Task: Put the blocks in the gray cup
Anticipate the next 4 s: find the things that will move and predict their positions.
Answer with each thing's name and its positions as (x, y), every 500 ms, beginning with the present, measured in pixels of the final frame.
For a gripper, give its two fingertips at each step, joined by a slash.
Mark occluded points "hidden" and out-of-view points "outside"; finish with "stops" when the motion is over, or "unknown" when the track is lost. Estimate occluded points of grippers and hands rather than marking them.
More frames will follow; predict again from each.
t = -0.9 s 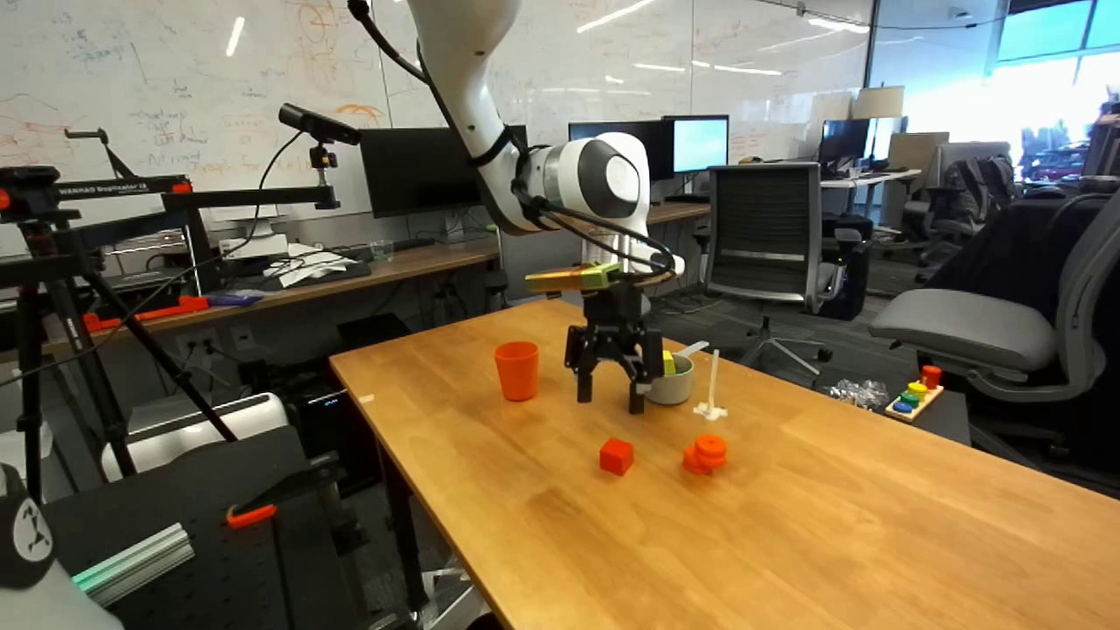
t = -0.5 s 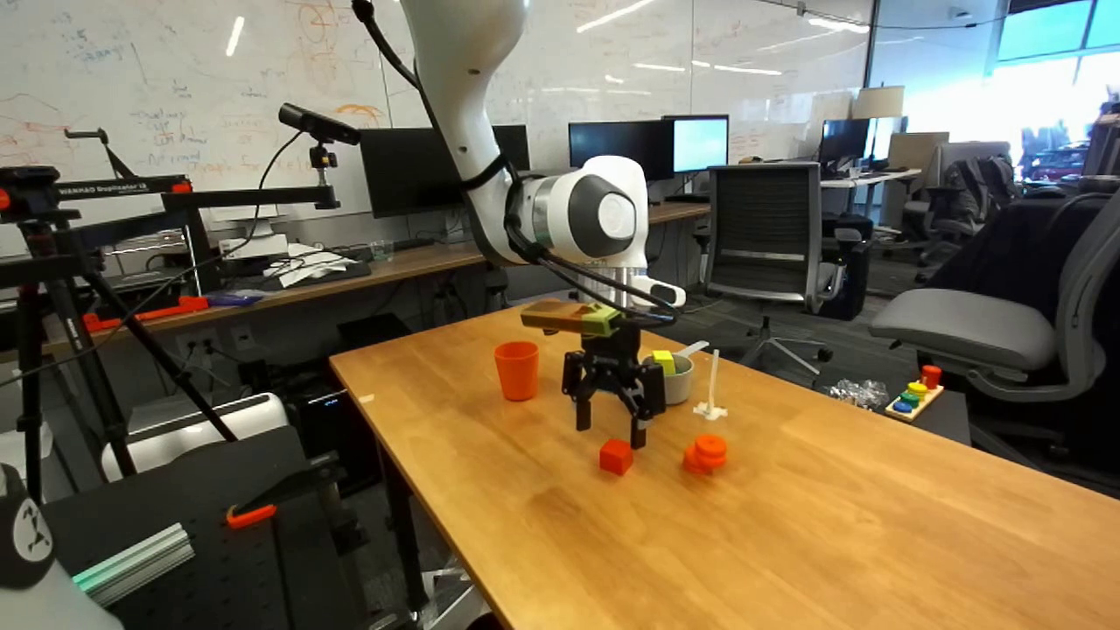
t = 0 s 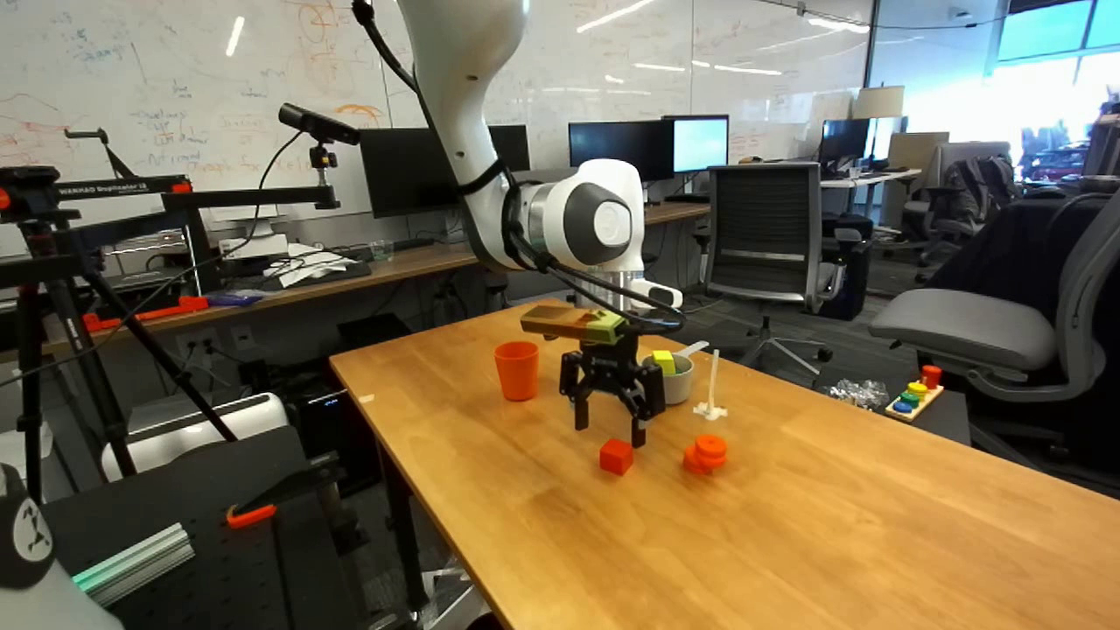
red block: (616, 457) (616, 457) (614, 455) (614, 412) (616, 343) (642, 330) hidden hidden hidden
gripper: (637, 445)/(584, 430) (630, 465)/(586, 449) (621, 470)/(599, 461) (622, 429)/(600, 423) (626, 357)/(605, 355) (655, 339)/(634, 337) (674, 354)/(654, 352) (678, 359)/(651, 357) (680, 344)/(633, 341)

